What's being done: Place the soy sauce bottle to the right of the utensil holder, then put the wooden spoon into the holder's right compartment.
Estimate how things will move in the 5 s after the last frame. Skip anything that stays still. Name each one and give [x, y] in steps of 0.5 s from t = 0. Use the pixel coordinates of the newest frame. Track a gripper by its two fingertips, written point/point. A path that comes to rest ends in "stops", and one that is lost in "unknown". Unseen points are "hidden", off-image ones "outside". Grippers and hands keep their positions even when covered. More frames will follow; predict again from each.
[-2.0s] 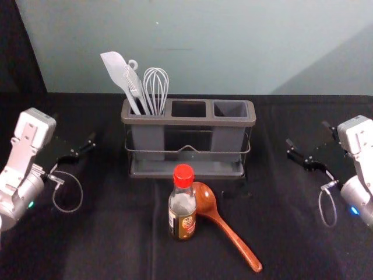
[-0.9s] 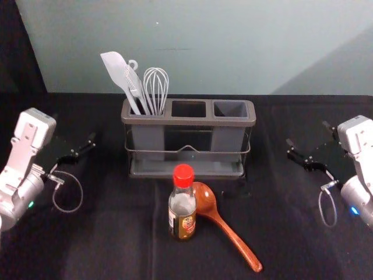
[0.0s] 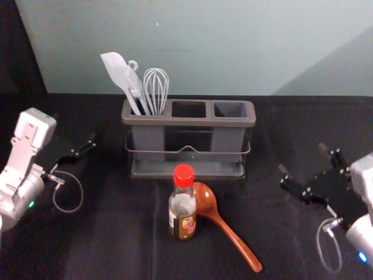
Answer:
soy sauce bottle with red cap: [182, 205] [182, 205] [182, 205] [182, 205] [182, 205] [209, 198] [242, 190] [273, 177] [287, 153] [271, 137] [268, 138]
robot's right gripper: [283, 169]/[321, 148] [237, 192]/[274, 167] [184, 200]/[220, 171] [160, 185]/[194, 159] [160, 180]/[187, 160] [171, 177]/[184, 166] [206, 167]/[221, 157] [277, 146]/[292, 140] [285, 120]/[299, 114] [267, 106]/[280, 101] [263, 107]/[276, 102]

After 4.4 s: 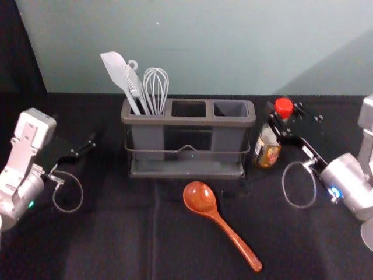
soy sauce bottle with red cap: [272, 136] [269, 137] [265, 138] stops
robot's right gripper: [271, 106]/[283, 101] [264, 107]/[277, 102] [265, 106]/[279, 101] [269, 91]/[301, 78] [247, 130]/[282, 111] [211, 177]/[245, 158] [195, 194]/[228, 174] [196, 195]/[228, 175] [192, 202]/[222, 178] [187, 206]/[217, 185] [185, 208]/[215, 187]

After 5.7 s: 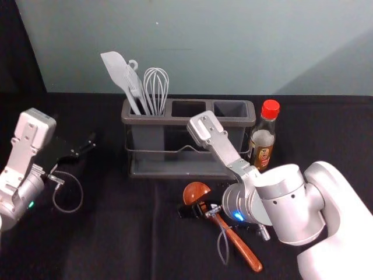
wooden spoon: [219, 221] [225, 219] [232, 216] [238, 213] [257, 178] [272, 149] [274, 146] [269, 134] [253, 75] [239, 29] [233, 36]
robot's right gripper: [183, 209]/[214, 189] [184, 209]/[214, 190] [187, 207]/[212, 192] [202, 197]/[229, 179] [224, 163]/[256, 141] [247, 122]/[286, 106] [247, 122]/[286, 106] [243, 106]/[283, 88] [233, 11]/outside outside [212, 5]/outside

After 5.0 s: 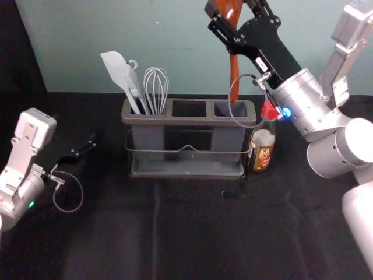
wooden spoon: [233, 36] [226, 45] [226, 65] [226, 85] [226, 91] [226, 97] [225, 98] [225, 100] [227, 108] [230, 116] [236, 122]
robot's right gripper: [212, 5]/outside [207, 16]/[238, 3] [207, 41]/[236, 28] [208, 59]/[237, 47] [211, 71]/[239, 58] [211, 74]/[240, 61] [211, 74]/[240, 62] [211, 77]/[240, 64] [210, 83]/[244, 68] [210, 76]/[245, 61] [259, 11]/outside

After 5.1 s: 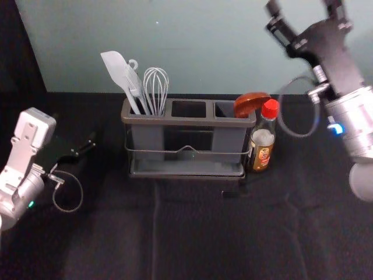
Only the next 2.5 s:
robot's right gripper: [275, 3]/outside [336, 11]/outside [334, 73]/outside [308, 116]/[344, 105] [296, 125]/[329, 112] [296, 125]/[330, 112]

